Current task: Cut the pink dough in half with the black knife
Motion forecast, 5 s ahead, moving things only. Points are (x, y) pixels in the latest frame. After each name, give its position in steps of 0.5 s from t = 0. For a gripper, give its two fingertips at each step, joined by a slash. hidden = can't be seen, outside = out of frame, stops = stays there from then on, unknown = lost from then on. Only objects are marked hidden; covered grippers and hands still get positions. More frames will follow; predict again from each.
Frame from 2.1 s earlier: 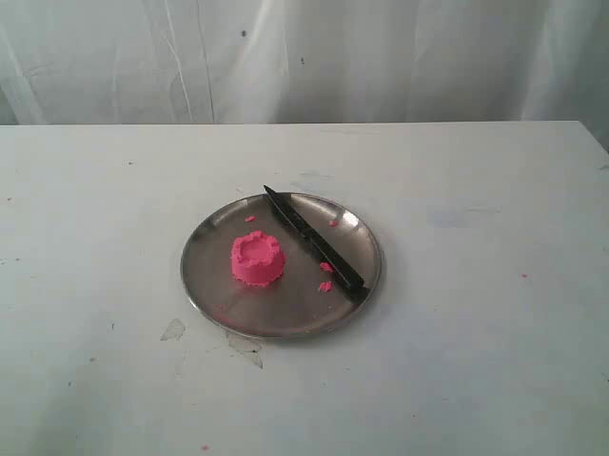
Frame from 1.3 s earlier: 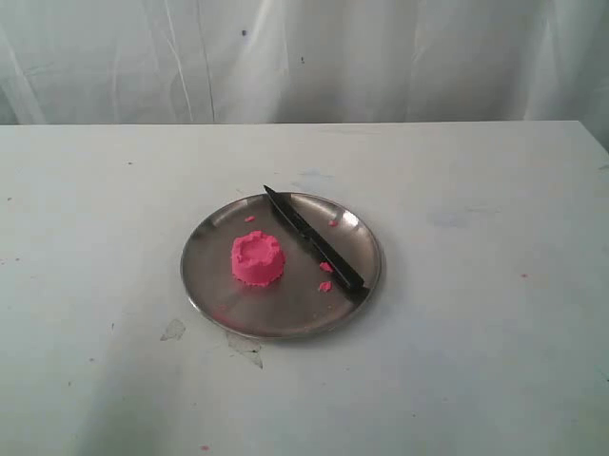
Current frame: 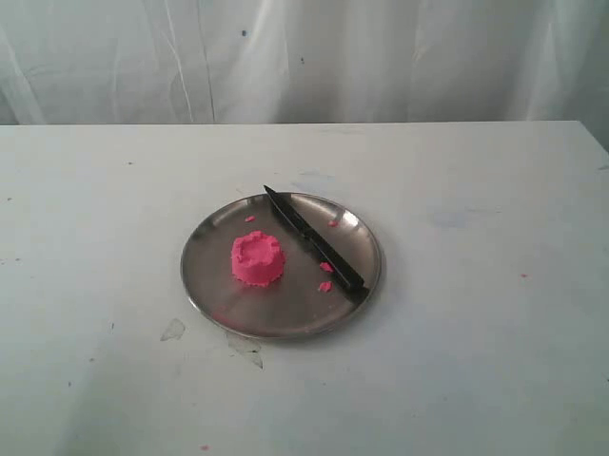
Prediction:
black knife: (315, 238) (315, 238) (315, 238) (315, 238) (315, 238) (315, 238) (315, 238) (313, 236) (332, 252) (346, 271) (345, 276)
robot's right gripper: outside outside outside (552, 157)/(552, 157) (368, 226)/(373, 224) (327, 268)/(350, 254) (328, 275)/(350, 260) (333, 278)/(348, 268) (364, 272)/(380, 260) (371, 297)/(388, 286) (369, 317)/(393, 303)

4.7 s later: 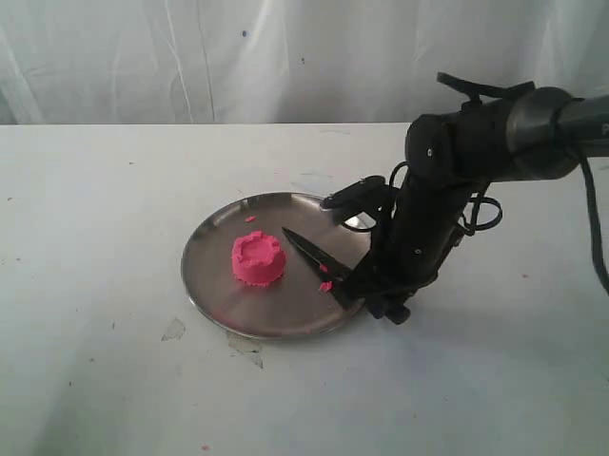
black knife: (345, 276) (345, 277) (344, 277) (344, 277) (344, 278) (343, 278) (343, 271) (343, 257) (353, 229) (368, 174) (377, 124)
robot's right gripper: (371, 312)/(388, 302) (367, 290)/(392, 276) (451, 192)/(478, 181) (383, 260)/(400, 264) (371, 301)/(395, 309) (360, 306)/(382, 314) (352, 318)/(374, 326) (356, 327)/(366, 330) (382, 272)/(392, 272) (403, 166)/(417, 164) (406, 138)/(421, 135)

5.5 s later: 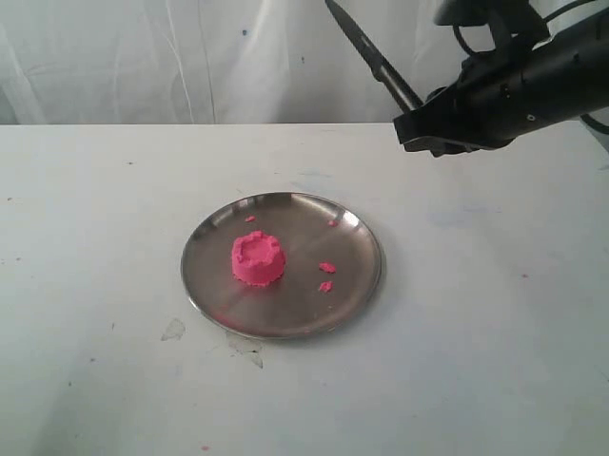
black knife: (385, 73) (365, 92) (345, 110) (346, 135) (347, 160) (344, 185) (325, 212) (309, 240) (303, 252) (302, 257) (302, 264)
robot's left gripper: outside outside outside outside (45, 217)/(49, 216) (122, 228)/(125, 230) (148, 284)/(150, 287) (167, 182)/(170, 183) (222, 206)/(225, 207) (230, 202)/(233, 202) (229, 195)/(232, 196)
robot's right gripper: (405, 141)/(420, 138) (400, 159)/(414, 156) (378, 177)/(392, 172) (384, 187)/(398, 182) (386, 199)/(399, 193) (377, 246)/(390, 239) (386, 256)/(399, 246) (346, 291)/(356, 281) (341, 299)/(351, 289) (340, 300)/(350, 289) (340, 307)/(350, 296)

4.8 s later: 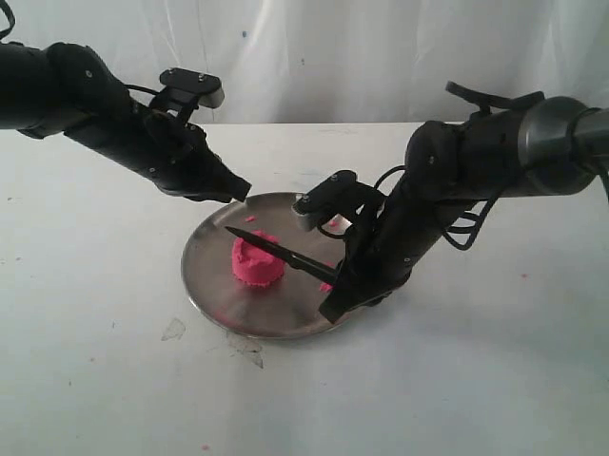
black knife: (302, 262) (302, 267) (297, 267) (293, 268) (288, 268) (288, 268) (288, 269) stops
robot's left gripper: (229, 196)/(232, 197) (230, 216)/(233, 216) (230, 212)/(233, 212) (229, 212)/(232, 213) (229, 206)/(231, 207) (229, 223)/(231, 224) (229, 233)/(232, 234) (226, 235)/(229, 236) (225, 237)/(228, 238) (225, 234)/(227, 235) (224, 242)/(227, 243)
robot's right gripper: (341, 305)/(350, 295) (341, 314)/(351, 304) (340, 309)/(349, 299) (331, 313)/(341, 302) (329, 313)/(338, 302) stops

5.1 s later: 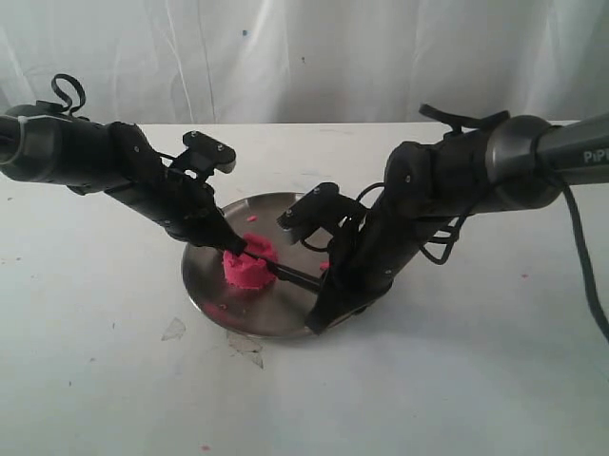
robot's left gripper: (224, 242)/(227, 243) (225, 227)/(227, 228) (224, 227)/(226, 228) (224, 239)/(227, 240) (224, 242)/(226, 243) (224, 242)/(226, 243) (224, 242)/(226, 243) (223, 242)/(225, 243) (223, 242)/(225, 243) (223, 244)/(225, 245) (223, 223)/(225, 225)

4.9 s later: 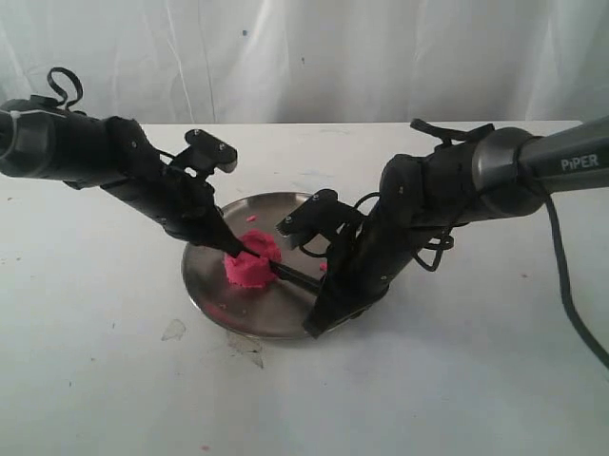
robot's left gripper: (222, 239)/(225, 240) (222, 216)/(225, 217) (222, 230)/(225, 231) (222, 237)/(225, 238) (223, 236)/(225, 237) (225, 232)/(227, 233) (224, 188)/(226, 189) outside/(2, 209) outside outside outside
robot's right gripper: (326, 318)/(335, 307) (325, 318)/(334, 308) (323, 318)/(332, 308) (323, 319)/(332, 309) (323, 321)/(332, 311) (322, 321)/(332, 311) (323, 322)/(332, 311) (323, 322)/(332, 312) (323, 322)/(332, 312) (323, 322)/(332, 312) (322, 329)/(331, 319)

